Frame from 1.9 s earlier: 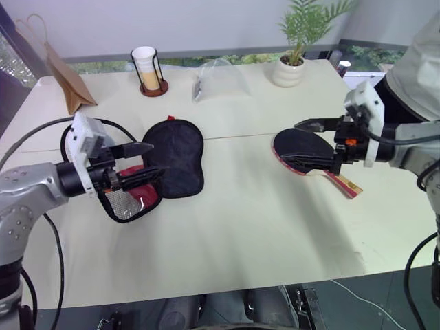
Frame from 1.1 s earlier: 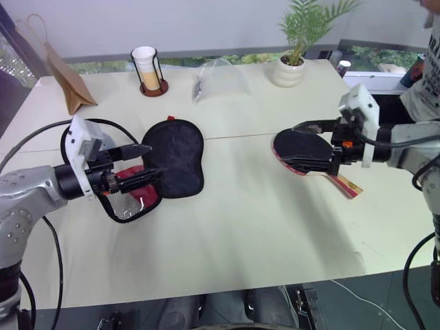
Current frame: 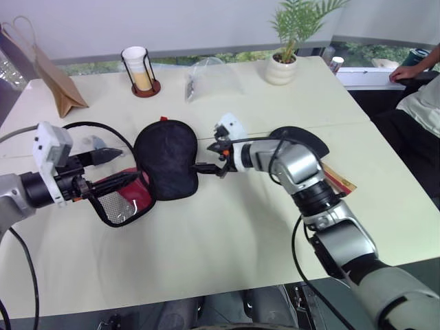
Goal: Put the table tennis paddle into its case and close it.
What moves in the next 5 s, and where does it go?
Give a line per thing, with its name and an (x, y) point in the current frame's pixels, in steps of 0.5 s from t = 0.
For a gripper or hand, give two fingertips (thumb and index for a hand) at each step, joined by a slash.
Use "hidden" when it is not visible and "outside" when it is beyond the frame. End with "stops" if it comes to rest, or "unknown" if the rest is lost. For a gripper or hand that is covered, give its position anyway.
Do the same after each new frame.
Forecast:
table tennis paddle: (305, 155) (302, 155) (303, 155) (305, 155) (306, 155) (305, 155) (305, 155) (296, 152) (274, 143) (247, 149) (231, 163)
black and red paddle case: (129, 169) (124, 171) (147, 177) (170, 184) (197, 186) (199, 187) stops
pale blue plush keychain: (92, 149) (89, 151) (107, 157) (125, 163) (146, 167) (150, 168) (154, 168) stops
left gripper: (123, 152)/(141, 173) (122, 152)/(140, 175) (127, 153)/(145, 176) (133, 155)/(150, 178) (137, 157)/(154, 180) (142, 155)/(158, 179) (147, 154)/(161, 177) (152, 153)/(166, 177) (157, 152)/(170, 176) (163, 152)/(175, 176) (164, 153)/(176, 177)
right gripper: (206, 148)/(190, 167) (188, 159)/(177, 182) (211, 165)/(204, 181) (234, 170)/(230, 180) (261, 172)/(258, 176) (292, 171)/(282, 181) (323, 171)/(305, 185) (325, 166)/(307, 180) (299, 158)/(287, 168) (268, 164)/(261, 173) (248, 176)/(239, 186)
person's hand: (399, 77)/(391, 82) (395, 75)/(387, 80) (402, 90)/(392, 96) (409, 105)/(398, 113) (414, 118)/(401, 127) (405, 115)/(392, 123) (396, 112)/(384, 120) stops

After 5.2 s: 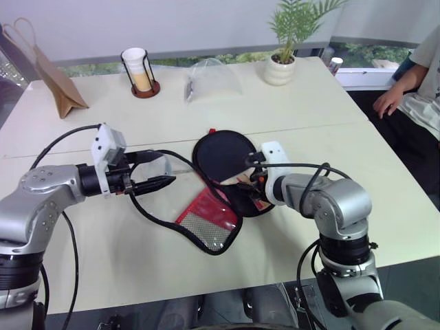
table tennis paddle: (230, 165) (230, 165) (232, 165) (232, 165) (233, 165) (233, 165) (234, 165) (234, 166) (234, 166) (235, 169) (234, 174)
black and red paddle case: (202, 188) (201, 188) (202, 188) (203, 188) (227, 177) (237, 173) (237, 173) (237, 174) (238, 174) (238, 177) (238, 182)
pale blue plush keychain: (156, 168) (155, 168) (157, 168) (157, 168) (159, 169) (159, 168) (159, 169) (161, 168) (162, 167) (164, 167) (165, 166)
left gripper: (164, 154)/(176, 178) (139, 145)/(153, 169) (66, 161)/(83, 184) (149, 175)/(159, 200) (196, 157)/(204, 181) (227, 152)/(235, 172) (195, 131)/(204, 155) (189, 137)/(200, 160) (183, 143)/(196, 166) (182, 146)/(196, 170) (184, 148)/(198, 172)
right gripper: (245, 176)/(234, 186) (254, 151)/(233, 171) (250, 135)/(236, 163) (253, 133)/(239, 162) (273, 123)/(255, 150) (295, 126)/(273, 149) (274, 167)/(256, 181) (267, 174)/(255, 183) (260, 180)/(254, 186) (260, 187)/(256, 192) (261, 192)/(257, 196)

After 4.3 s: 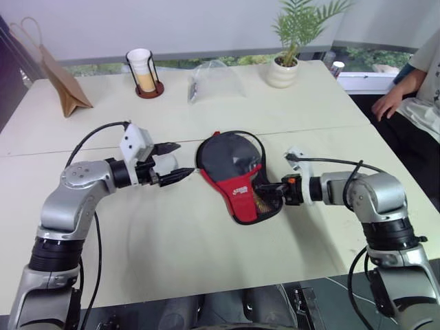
table tennis paddle: (235, 168) (234, 172) (233, 176) (232, 179) (232, 179) (232, 179) (235, 187) (238, 197) (241, 200) (236, 201) (235, 201)
black and red paddle case: (239, 175) (238, 180) (238, 185) (238, 189) (238, 189) (237, 189) (239, 197) (241, 209) (243, 212) (239, 213) (238, 213)
pale blue plush keychain: (163, 167) (165, 167) (166, 166) (168, 166) (167, 166) (166, 166) (170, 165) (176, 167) (179, 170) (174, 173) (175, 175)
left gripper: (181, 146)/(195, 169) (183, 147)/(197, 171) (185, 149)/(199, 174) (188, 150)/(201, 175) (188, 150)/(201, 176) (188, 151)/(201, 176) (188, 151)/(201, 175) (188, 151)/(201, 175) (183, 151)/(196, 175) (171, 145)/(183, 169) (169, 153)/(180, 174)
right gripper: (259, 186)/(255, 190) (261, 190)/(257, 194) (262, 194)/(258, 199) (263, 198)/(259, 203) (267, 197)/(257, 207) (270, 197)/(255, 211) (269, 210)/(258, 220) (268, 227)/(264, 232) (286, 211)/(269, 220) (254, 166)/(240, 190) (231, 166)/(220, 191)

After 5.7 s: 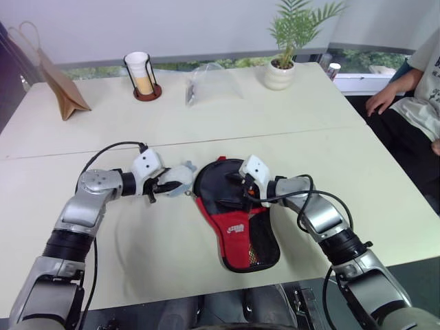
pale blue plush keychain: (177, 179) (181, 158) (219, 124) (260, 127) (268, 146) (266, 154) (266, 153) (265, 154) (267, 156) (271, 161) (276, 166)
left gripper: (174, 170)/(182, 184) (178, 149)/(185, 157) (221, 115)/(221, 122) (262, 119)/(265, 126) (267, 104)/(280, 113) (246, 114)/(257, 131) (230, 152)/(231, 177) (235, 176)/(238, 198) (235, 179)/(238, 202) (236, 178)/(239, 200) (237, 176)/(240, 199)
right gripper: (225, 176)/(215, 201) (226, 176)/(216, 201) (228, 177)/(217, 201) (224, 181)/(212, 204) (222, 183)/(210, 205) (238, 162)/(224, 185) (264, 137)/(247, 157) (273, 140)/(257, 153) (266, 146)/(256, 156) (271, 152)/(262, 160) (275, 158)/(268, 164)

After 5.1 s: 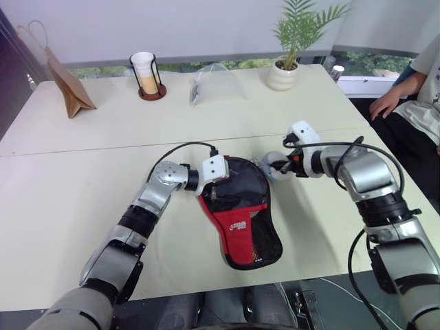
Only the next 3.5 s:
table tennis paddle: (236, 199) (238, 199) (240, 200) (241, 200) (242, 201) (244, 201) stops
black and red paddle case: (239, 211) (241, 212) (243, 212) (244, 213) (245, 213) (247, 214) stops
pale blue plush keychain: (276, 167) (290, 180) (305, 192) (314, 214) (316, 244) (333, 261) (332, 245) (329, 233)
left gripper: (237, 175)/(240, 199) (238, 175)/(241, 199) (239, 175)/(242, 199) (239, 175)/(242, 199) (240, 175)/(243, 199) (241, 176)/(244, 199) (240, 174)/(243, 198) (224, 154)/(227, 180)
right gripper: (276, 159)/(269, 165) (289, 173)/(282, 178) (303, 187)/(297, 190) (313, 208)/(306, 213) (318, 237)/(309, 244) (336, 252)/(327, 262) (345, 214)/(332, 237) (339, 163)/(326, 196)
person's hand: (384, 116)/(372, 120) (387, 118)/(374, 122) (389, 120)/(377, 124) (391, 121)/(378, 125) (391, 122)/(379, 126) (395, 124)/(382, 127) (396, 124)/(384, 127) (402, 114)/(389, 118)

